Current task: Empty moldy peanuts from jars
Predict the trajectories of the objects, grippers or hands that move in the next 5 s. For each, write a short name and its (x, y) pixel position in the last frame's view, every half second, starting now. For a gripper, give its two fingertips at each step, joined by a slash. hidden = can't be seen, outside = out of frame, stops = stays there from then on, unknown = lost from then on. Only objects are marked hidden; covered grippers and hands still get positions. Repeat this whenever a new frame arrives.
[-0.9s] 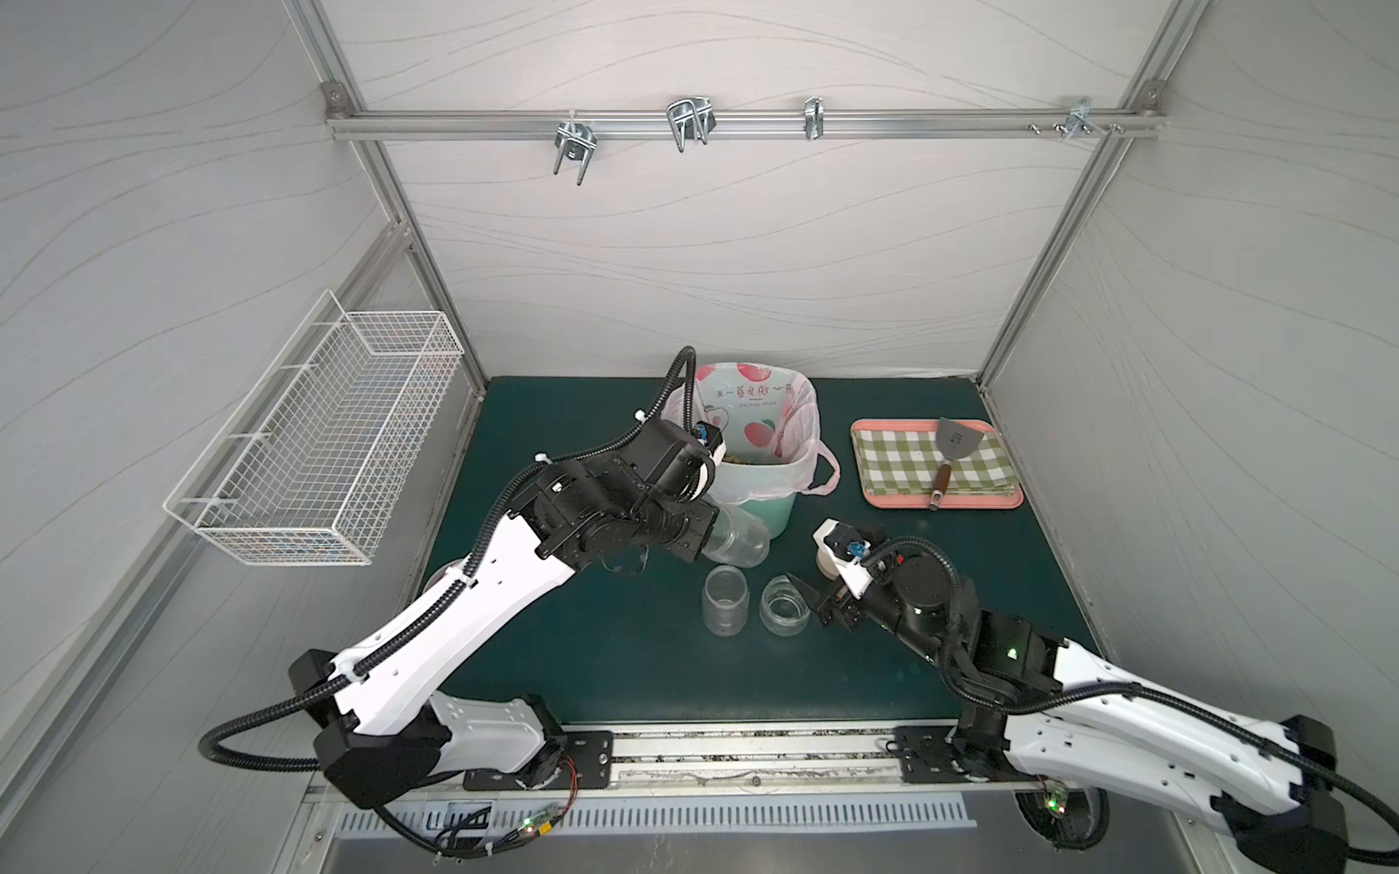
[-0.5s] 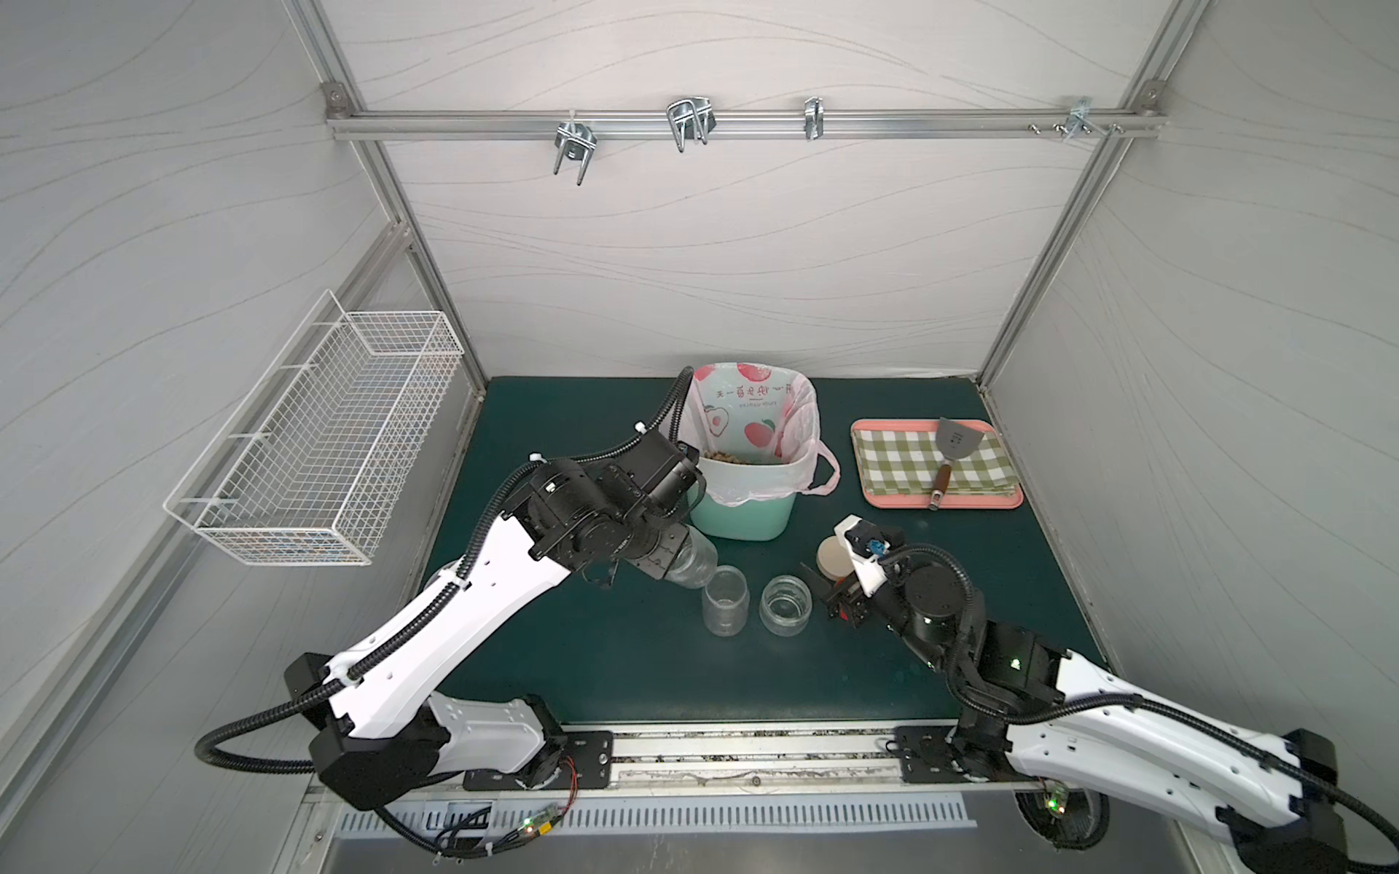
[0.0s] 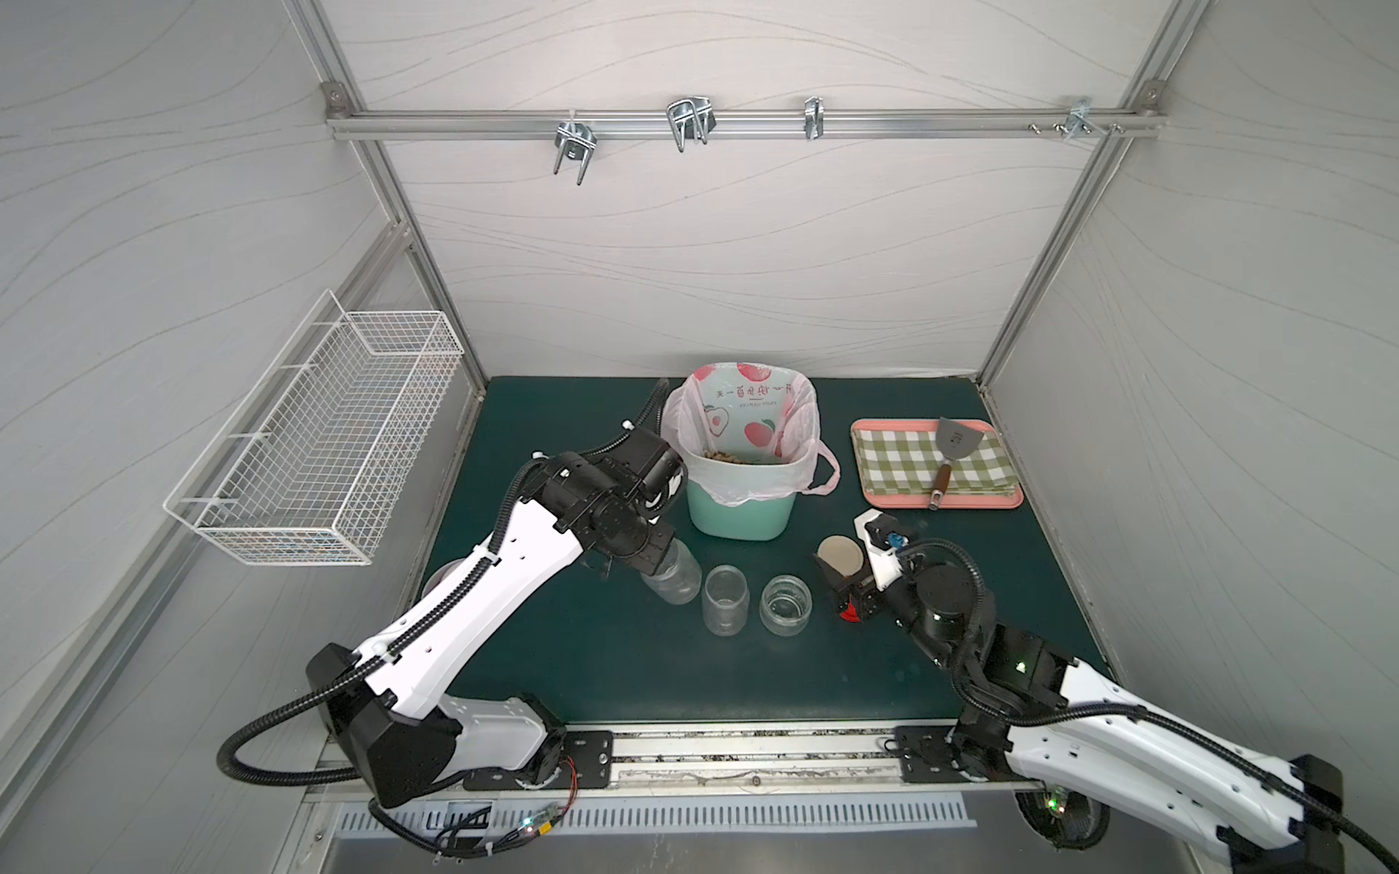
left gripper: (647, 577)/(680, 546) (644, 582)/(683, 563) (640, 586)/(683, 576) (639, 587)/(685, 581) (641, 586)/(687, 580) (643, 586)/(689, 579) (640, 579)/(686, 568) (595, 524)/(643, 531) (551, 518)/(623, 516) (497, 505)/(577, 516) (483, 509)/(575, 524)
right gripper: (820, 562)/(850, 610) (820, 562)/(850, 610) (820, 562)/(850, 610) (820, 561)/(850, 609) (820, 559)/(850, 607) (820, 557)/(850, 605) (820, 557)/(850, 605) (820, 555)/(848, 605) (863, 520)/(883, 579) (916, 497)/(965, 502) (914, 511)/(977, 498)

